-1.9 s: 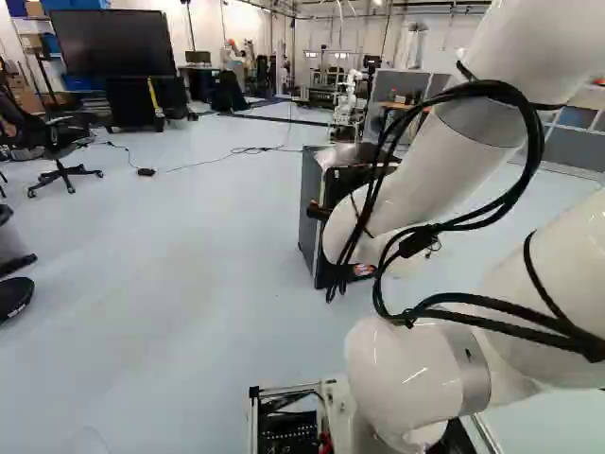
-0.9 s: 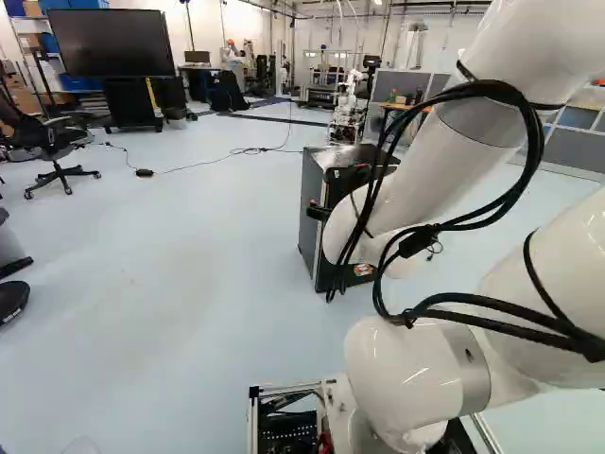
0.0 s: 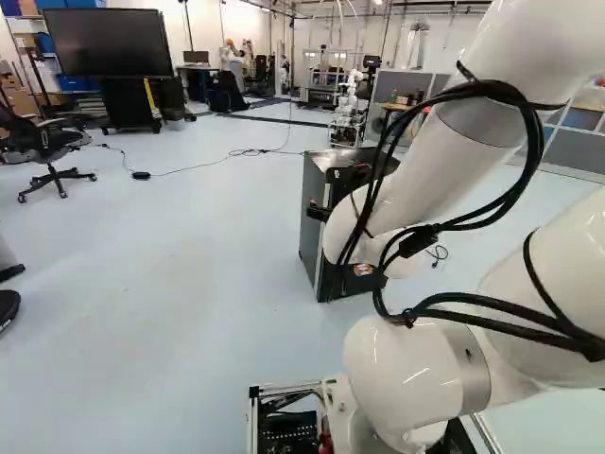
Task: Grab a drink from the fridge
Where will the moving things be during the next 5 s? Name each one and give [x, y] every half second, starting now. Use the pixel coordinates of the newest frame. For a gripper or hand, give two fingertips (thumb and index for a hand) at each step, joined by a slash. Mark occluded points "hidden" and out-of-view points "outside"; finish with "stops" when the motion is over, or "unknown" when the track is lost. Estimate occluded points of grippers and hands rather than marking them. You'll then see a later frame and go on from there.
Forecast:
robot's right gripper: [313, 204]/[354, 202] [313, 204]/[354, 202] [312, 204]/[353, 202] [305, 198]/[345, 198] [303, 194]/[343, 198] [304, 189]/[343, 196] [305, 184]/[344, 195] [307, 181]/[346, 196] [309, 180]/[347, 198] stops

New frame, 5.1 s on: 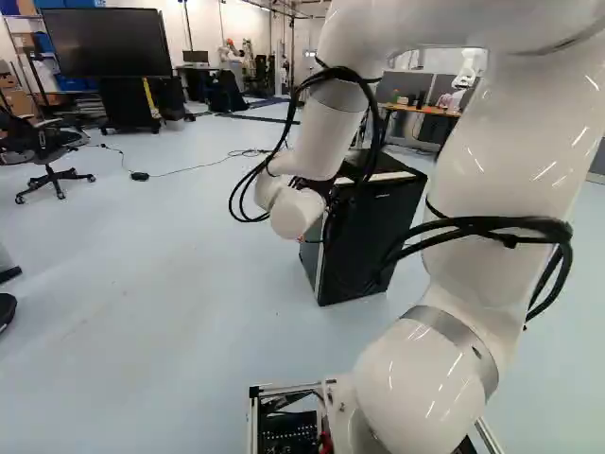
robot's right gripper: [313, 179]/[348, 197] [311, 187]/[345, 204] [311, 195]/[344, 211] [309, 207]/[344, 216] [310, 207]/[343, 217] [315, 204]/[347, 214] [321, 200]/[353, 212] [325, 197]/[356, 209] [326, 191]/[357, 204] [328, 189]/[359, 203] [332, 188]/[362, 202]

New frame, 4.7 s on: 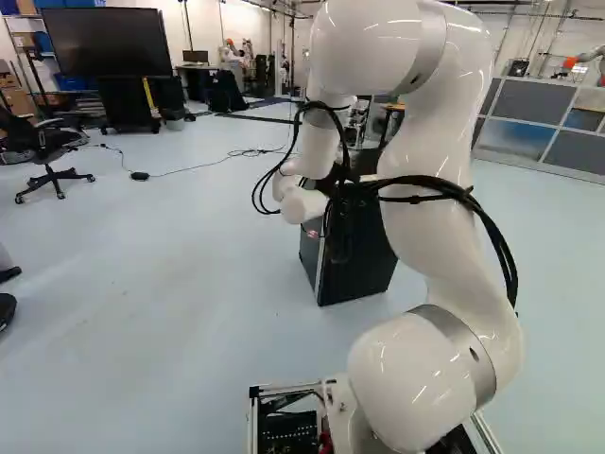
black mini fridge door: [367, 240] [367, 240] [370, 243] [378, 250] [385, 257] [390, 258] [390, 259] [391, 259] [394, 260] [405, 261] [415, 262]
robot's right gripper: [330, 189]/[361, 203] [331, 187]/[361, 201] [340, 191]/[370, 205] [349, 203]/[381, 219] [364, 218]/[397, 239] [372, 226]/[407, 248] [373, 224]/[408, 247] [374, 216]/[408, 240] [386, 214]/[419, 239] [409, 219]/[439, 249] [432, 227]/[459, 260]

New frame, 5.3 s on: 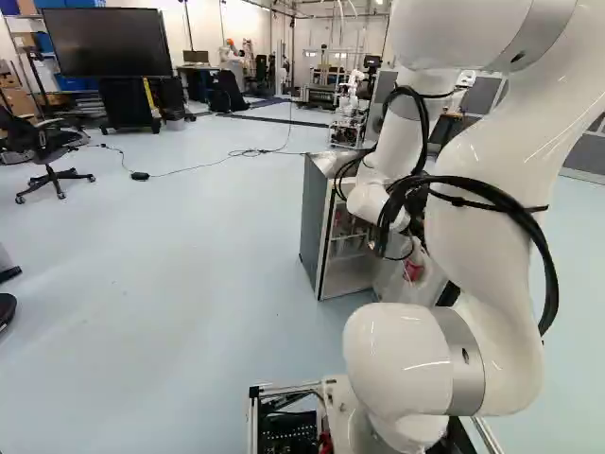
black mini fridge door: [422, 263] [425, 263] [428, 263] [429, 263] [431, 263] [432, 263] [436, 263] [443, 262] stops
robot's right gripper: [434, 227]/[460, 261] [438, 227]/[464, 260] [446, 226]/[470, 260] [453, 226]/[476, 259] [461, 225]/[482, 259] [470, 224]/[489, 258] [478, 223]/[495, 257] [483, 219]/[497, 253] [487, 217]/[500, 250] [486, 222]/[502, 256] [473, 217]/[500, 250]

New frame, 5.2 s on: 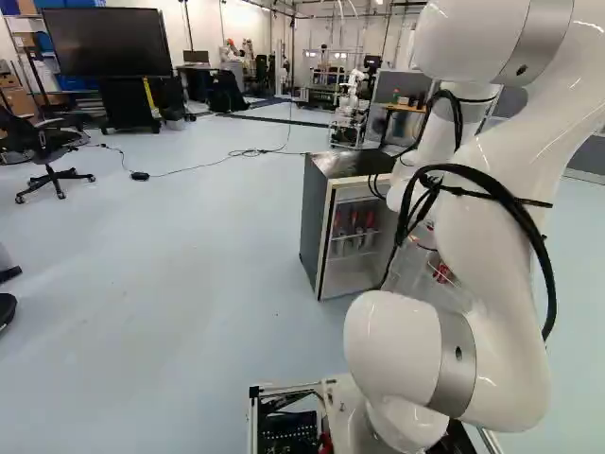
robot's right gripper: [466, 214]/[497, 245] [444, 208]/[483, 233] [423, 199]/[464, 216] [400, 200]/[440, 211] [379, 205]/[417, 209] [361, 212]/[396, 211] [347, 220]/[379, 216] [348, 226]/[380, 223] [351, 230]/[383, 229] [351, 234]/[382, 233] [351, 236]/[381, 236]

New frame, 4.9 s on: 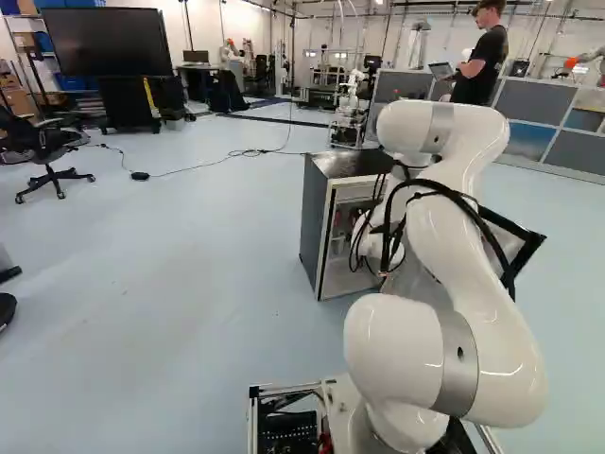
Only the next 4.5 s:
human hand: [458, 66]/[455, 67] [458, 66]/[454, 67] [457, 66]/[453, 67] [454, 66]/[450, 67] [453, 67]/[449, 68] [453, 67]/[449, 69] [453, 67]/[449, 69] [453, 66]/[449, 68] [447, 70]/[443, 72] [436, 76]/[432, 78]
robot's right gripper: [351, 236]/[381, 236] [351, 237]/[380, 237] [352, 234]/[381, 235] [353, 230]/[381, 232] [351, 227]/[379, 228] [348, 228]/[375, 229] [346, 226]/[372, 227] [345, 223]/[370, 224] [344, 221]/[369, 222] [343, 219]/[368, 220]

